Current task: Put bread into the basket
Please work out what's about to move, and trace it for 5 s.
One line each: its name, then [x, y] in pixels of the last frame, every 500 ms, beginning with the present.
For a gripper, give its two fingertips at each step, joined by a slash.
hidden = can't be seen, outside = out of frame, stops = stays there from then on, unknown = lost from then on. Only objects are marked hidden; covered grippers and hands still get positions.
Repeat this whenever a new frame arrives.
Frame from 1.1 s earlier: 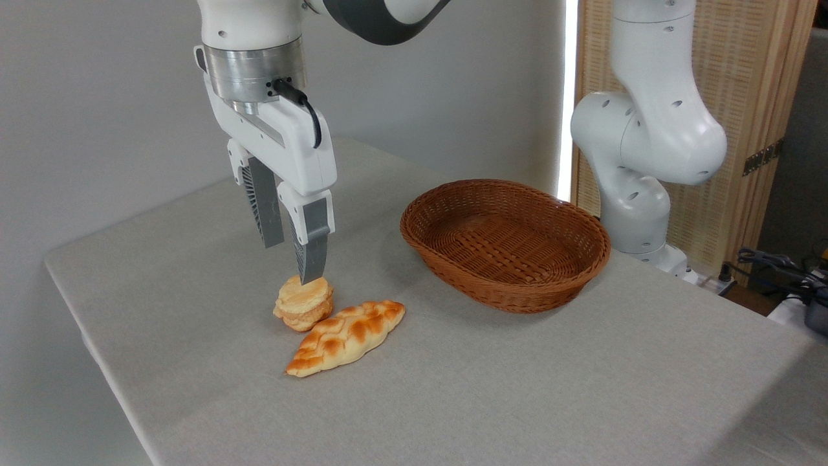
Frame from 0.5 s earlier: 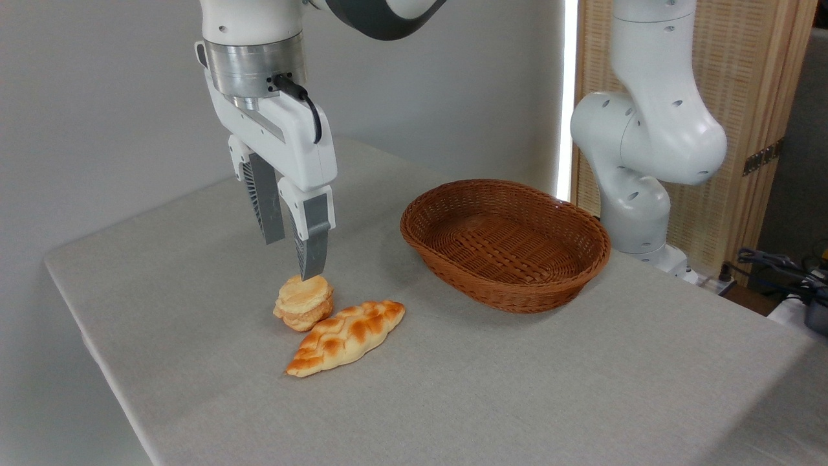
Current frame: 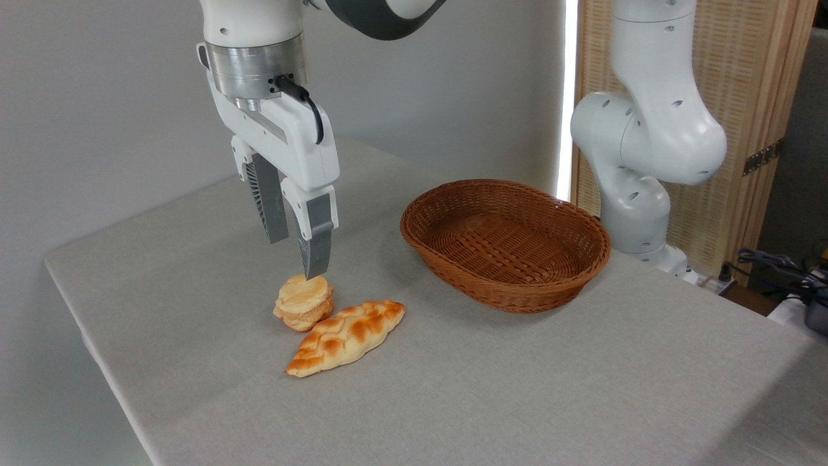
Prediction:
robot gripper: [317, 276]/[279, 241] [320, 272]/[282, 237] [320, 272]/[282, 237] [320, 272]/[282, 237] [320, 272]/[282, 237] [320, 272]/[282, 237] [320, 272]/[282, 237] [319, 272]/[282, 237] [318, 272]/[283, 237] [320, 282]/[290, 247] [310, 302]/[285, 264]

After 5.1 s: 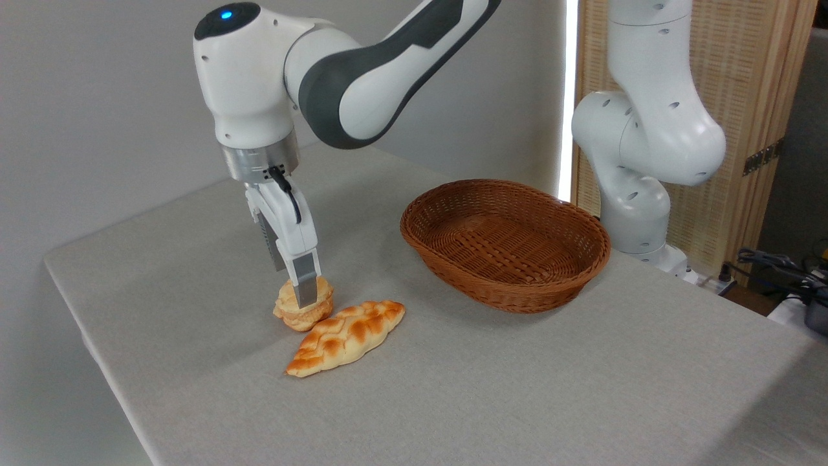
round cream puff bread: [304, 303] [303, 302] [303, 301] [303, 300] [305, 295] [315, 271] [325, 246] [394, 222] [443, 218] [460, 225] [478, 240]
robot gripper: [308, 306]/[285, 268] [309, 309]/[287, 273] [312, 313]/[289, 277] [313, 316]/[292, 283] [313, 308]/[296, 282] [323, 280]/[305, 256] [334, 253]/[314, 230] [405, 227]/[378, 206] [455, 224]/[427, 206] [453, 223]/[425, 202] [422, 220]/[389, 194]

